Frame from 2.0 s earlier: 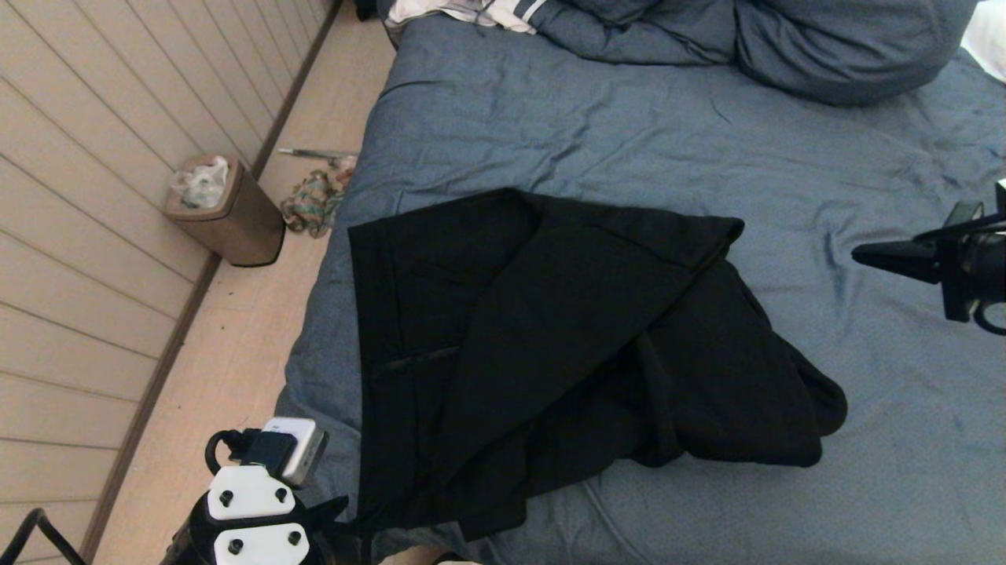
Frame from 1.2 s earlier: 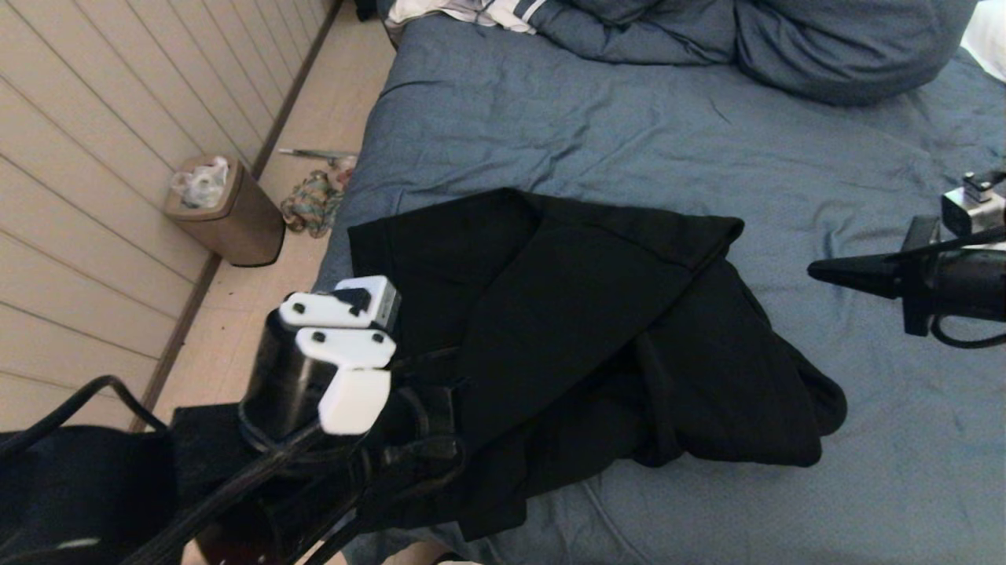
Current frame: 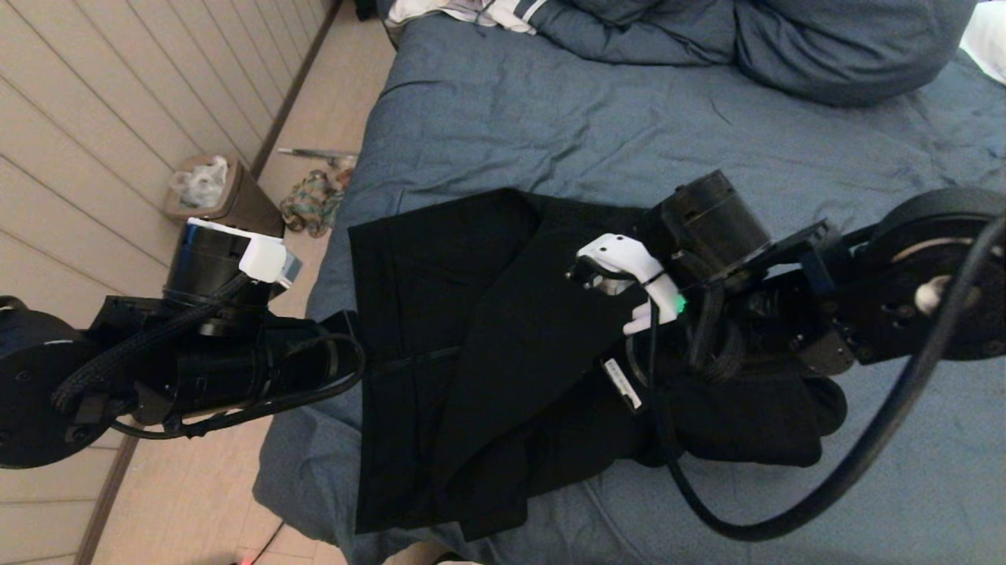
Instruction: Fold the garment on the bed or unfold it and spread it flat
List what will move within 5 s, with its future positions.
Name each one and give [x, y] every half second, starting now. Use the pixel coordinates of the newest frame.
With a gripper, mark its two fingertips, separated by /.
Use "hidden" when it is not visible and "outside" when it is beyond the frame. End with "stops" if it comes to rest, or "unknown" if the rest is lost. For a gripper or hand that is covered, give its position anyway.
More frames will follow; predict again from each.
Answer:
black zip hoodie: [563, 353] [563, 353] [563, 353] [563, 353] [563, 353] [563, 353] [563, 353] [564, 350] [567, 342] [574, 340] [582, 339]
robot's right gripper: [594, 375]/[622, 351] [543, 412]/[588, 361] [535, 399]/[583, 338] [533, 403]/[584, 337] [546, 423]/[599, 353] [517, 415]/[568, 351] [516, 393]/[541, 364] [524, 325]/[526, 324] [586, 193]/[588, 192] [732, 176]/[734, 176] [820, 177]/[822, 177]

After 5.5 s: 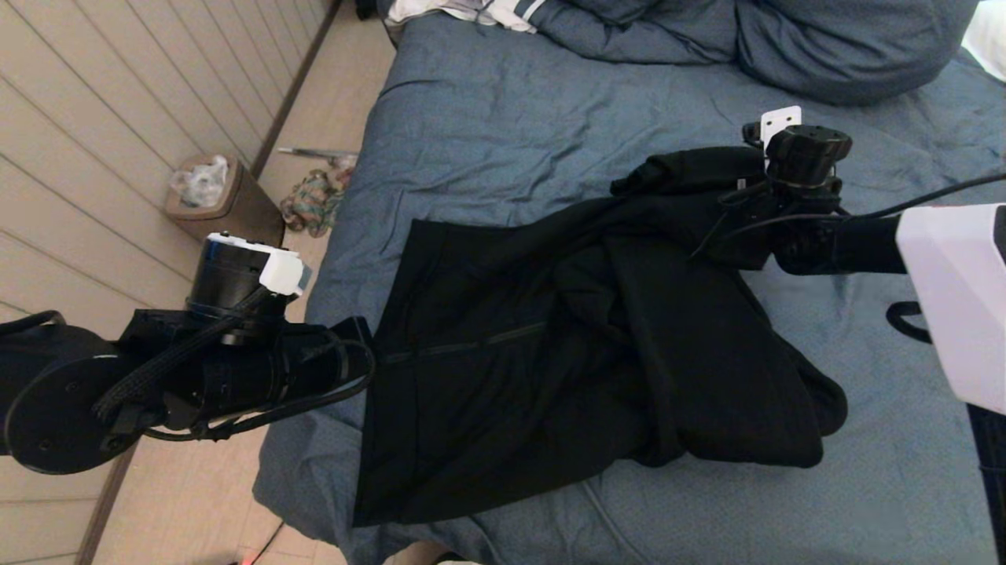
robot's left gripper: [386, 355]/[387, 355] [385, 354]/[386, 353] [384, 352]/[385, 351] [386, 356]/[387, 356] [390, 364]/[392, 363] [341, 317]/[342, 316] [323, 302]/[324, 301] stops
robot's right gripper: [777, 169]/[805, 166] [716, 155]/[779, 148] [704, 196]/[752, 207] [758, 339]/[761, 339] [715, 370]/[717, 370] [576, 483]/[579, 482] [489, 558]/[532, 532] [441, 525]/[505, 497] [448, 507]/[492, 487] [466, 488]/[468, 487] [473, 456]/[476, 455]

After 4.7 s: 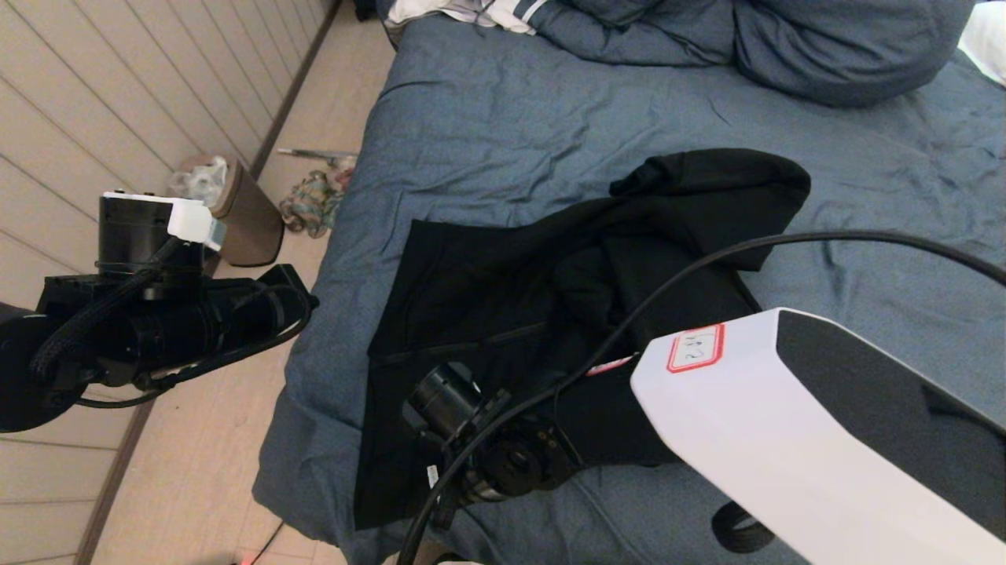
black zip hoodie: [591, 337] [593, 334] [604, 336] [625, 346] [648, 359] [665, 367] [677, 371] [680, 372] [681, 372] [673, 373] [664, 375]
robot's left gripper: [321, 302]/[322, 302] [321, 303]/[322, 302] [318, 299]/[319, 299] [317, 298]/[318, 297] [317, 298]/[318, 298] [324, 303]/[325, 302] [358, 335]/[360, 334] [441, 376]/[444, 375] [476, 399]/[521, 394] [487, 399]/[532, 394] [503, 384]/[504, 384]
robot's right gripper: [467, 480]/[469, 479] [490, 441]/[493, 440] [583, 474]/[586, 473] [683, 504]/[686, 503] [796, 543]/[800, 542] [851, 525]/[854, 525] [896, 515]/[900, 515] [907, 488]/[911, 488] [905, 469]/[908, 470] stops

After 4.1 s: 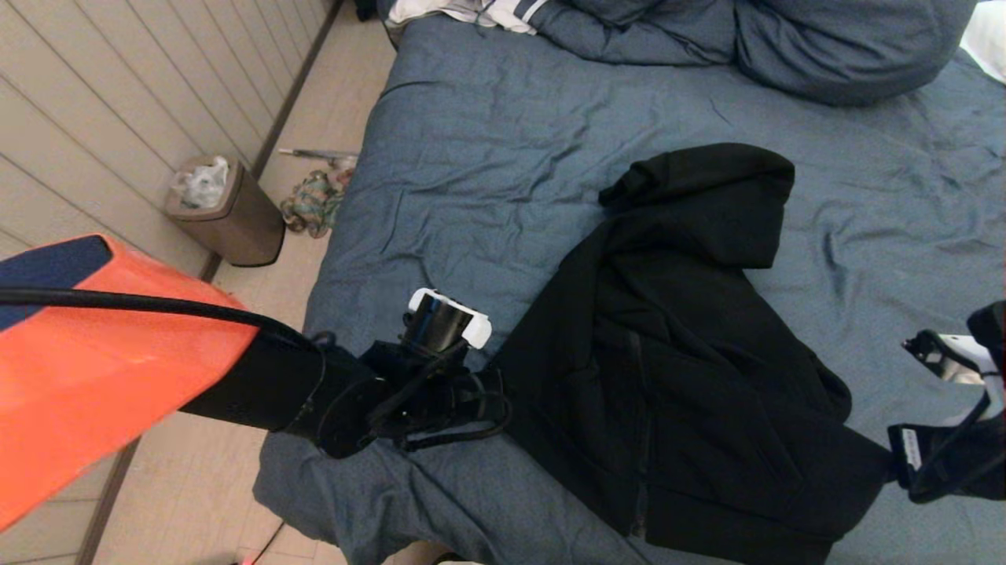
black zip hoodie: [681, 372] [672, 374] [663, 375] [650, 379] [622, 389] [608, 394] stops
robot's left gripper: [477, 400]/[525, 395] [490, 398]/[529, 394] [500, 384]/[501, 384] [401, 435]/[403, 435] [330, 516]/[332, 516] [309, 519]/[352, 515] [315, 412]/[378, 396] [411, 283]/[477, 257] [483, 259]/[550, 244] [519, 247]/[562, 241] [587, 242]/[589, 242]
robot's right gripper: [905, 469]/[908, 469] [908, 471]/[911, 471] [908, 474]/[912, 475] [887, 483]/[890, 483] [851, 479]/[854, 479] [835, 500]/[872, 498] [820, 384]/[875, 388] [769, 312]/[771, 314] [778, 313]/[779, 315] [797, 318]/[798, 320] [800, 322]/[801, 324]

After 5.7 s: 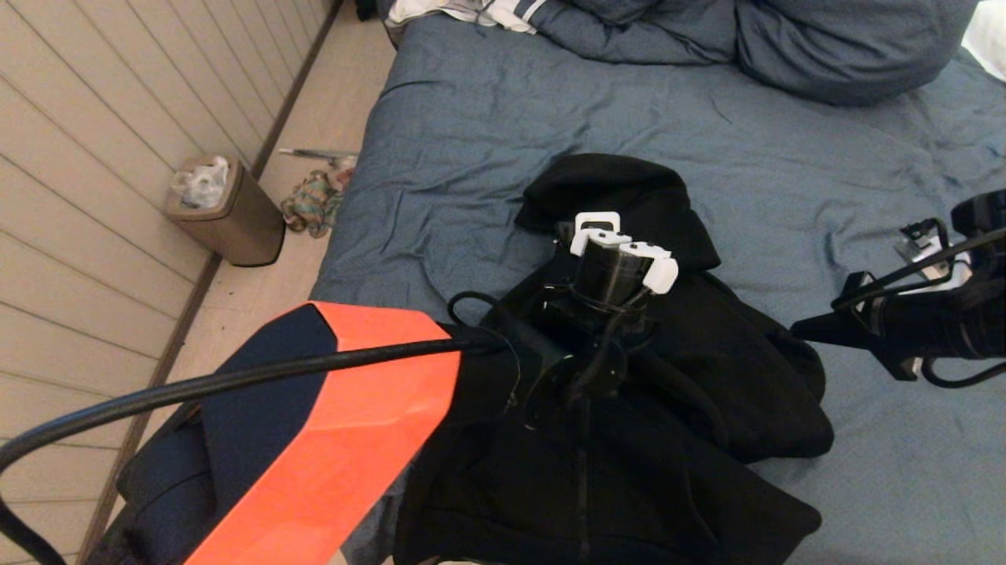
black zip hoodie: [608, 394] [607, 394] [604, 393] [586, 385] [562, 374] [539, 364] stops
robot's left gripper: [584, 280]/[638, 283] [554, 280]/[618, 287] [571, 274]/[581, 275] [461, 198]/[462, 198] [369, 206]/[370, 206] [348, 221]/[375, 218] [266, 168]/[327, 154] [277, 293]/[343, 255] [298, 340]/[331, 307] [311, 324]/[312, 322] [316, 332]/[317, 331]
robot's right gripper: [801, 330]/[802, 332] [796, 341]/[798, 343] [795, 342]/[797, 343] [795, 341]/[797, 343] [790, 344]/[792, 346] [789, 345]/[791, 346] [785, 340]/[786, 342] [730, 252]/[740, 263] [568, 247]/[621, 257] [479, 328]/[548, 313] [458, 304]/[529, 291]

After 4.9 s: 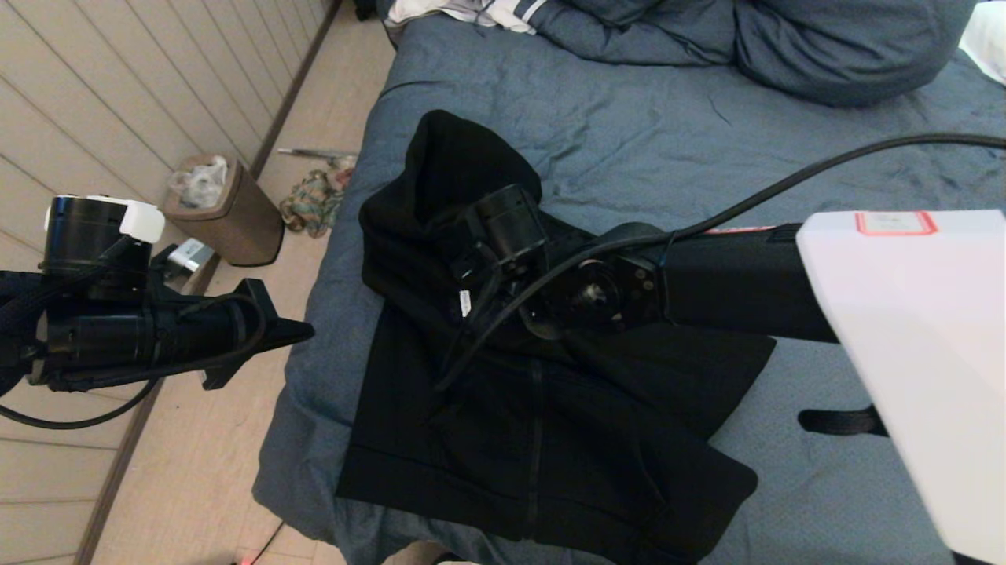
black zip hoodie: [536, 361] [537, 361] [537, 361] [538, 361] [549, 355] [565, 350] [577, 350] [576, 352] [574, 361] [580, 366] [582, 367]
robot's left gripper: [316, 332]/[317, 331] [317, 333]/[318, 332] [319, 336]/[320, 335] [332, 347]/[333, 346] [334, 351]/[335, 350] [334, 344]/[335, 343] [334, 345]/[335, 344] [334, 344]/[335, 343] [334, 346]/[335, 345] [338, 350]/[339, 349] [342, 355]/[343, 354]
robot's right gripper: [459, 309]/[530, 295] [465, 299]/[533, 279] [482, 288]/[524, 274] [549, 233]/[551, 233] [703, 182]/[706, 182] [937, 150]/[940, 150] outside outside outside outside [939, 303]/[956, 308]

